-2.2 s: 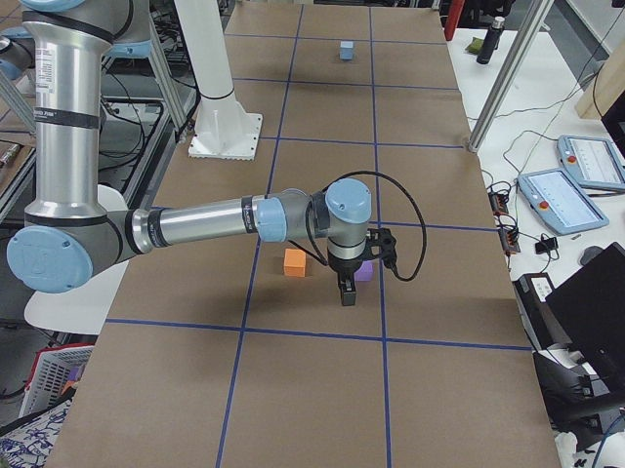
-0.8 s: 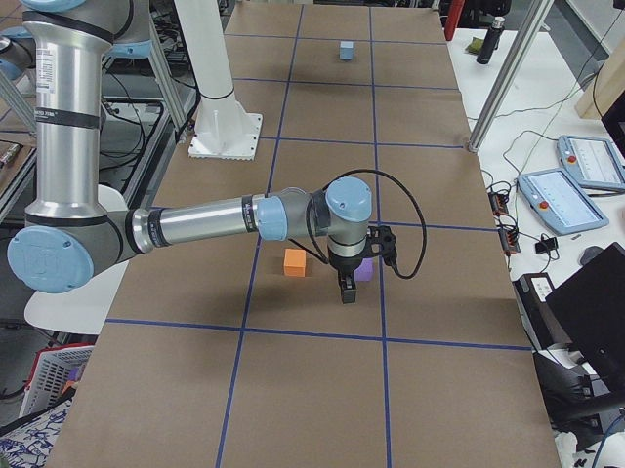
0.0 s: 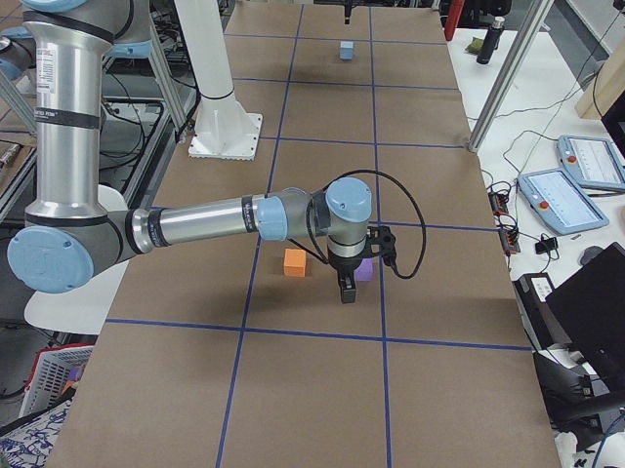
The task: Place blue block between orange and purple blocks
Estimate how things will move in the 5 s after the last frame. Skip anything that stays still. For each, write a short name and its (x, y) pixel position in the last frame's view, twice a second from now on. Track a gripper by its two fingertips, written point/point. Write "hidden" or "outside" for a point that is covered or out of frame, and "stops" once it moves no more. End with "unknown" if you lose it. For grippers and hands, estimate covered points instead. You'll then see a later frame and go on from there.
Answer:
light blue block: (346, 50) (346, 50) (347, 50) (348, 50) (349, 50) (351, 69) (350, 90) (344, 111) (339, 132) stops
robot's left gripper: (349, 19)/(347, 27) (346, 37)/(344, 45) (346, 43)/(345, 52) (348, 49)/(347, 57) (350, 51)/(349, 56) (356, 63)/(356, 68) (349, 100)/(349, 107) (341, 125)/(341, 134) (339, 129)/(338, 142) (352, 103)/(351, 116) (367, 56)/(363, 68)
robot's right gripper: (341, 267)/(346, 299) (341, 267)/(346, 299) (341, 267)/(346, 299) (341, 267)/(346, 299) (341, 267)/(346, 299) (341, 267)/(346, 299) (341, 267)/(346, 299) (341, 267)/(346, 299) (341, 264)/(347, 296) (346, 239)/(356, 269) (360, 175)/(366, 202)

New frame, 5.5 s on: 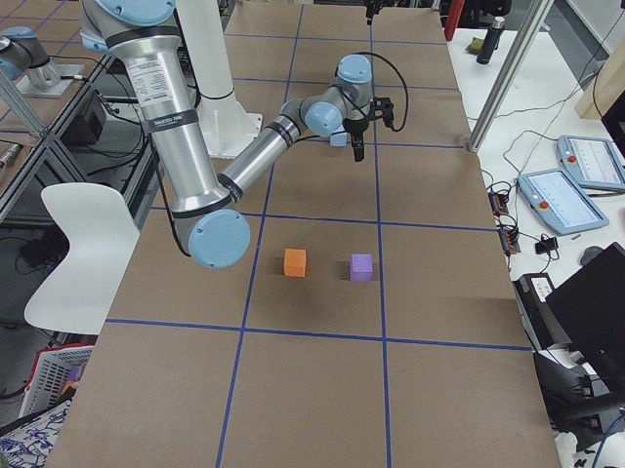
light blue block: (338, 136) (338, 136) (338, 136) (338, 135) (339, 134) (339, 136) (343, 163) (346, 190) (345, 218) (333, 246) (327, 262)
robot's left gripper: (376, 17)/(369, 27) outside outside outside outside stops
robot's right gripper: (354, 138)/(358, 160) (345, 119)/(348, 135) (339, 124)/(342, 139) (337, 125)/(339, 138) (337, 132)/(340, 145) (338, 132)/(340, 141) (346, 131)/(349, 141) (354, 167)/(358, 179) (341, 222)/(344, 237) (334, 249)/(334, 265) (326, 258)/(326, 273)

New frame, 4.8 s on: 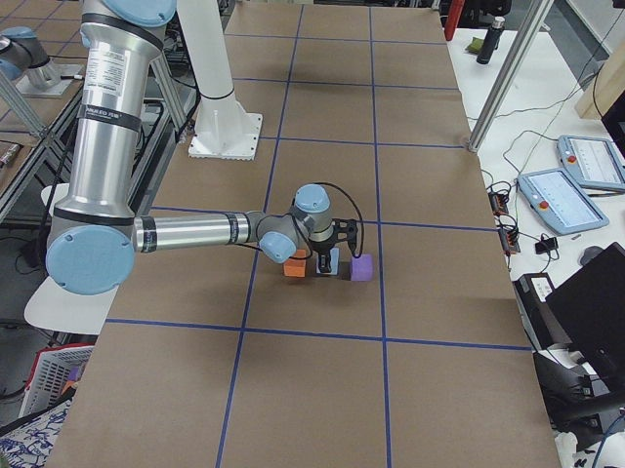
robot's right gripper: (329, 256)/(329, 270) (325, 254)/(326, 274) (325, 246)/(327, 272) (328, 250)/(334, 279) (314, 273)/(318, 305) (306, 283)/(308, 317) stops

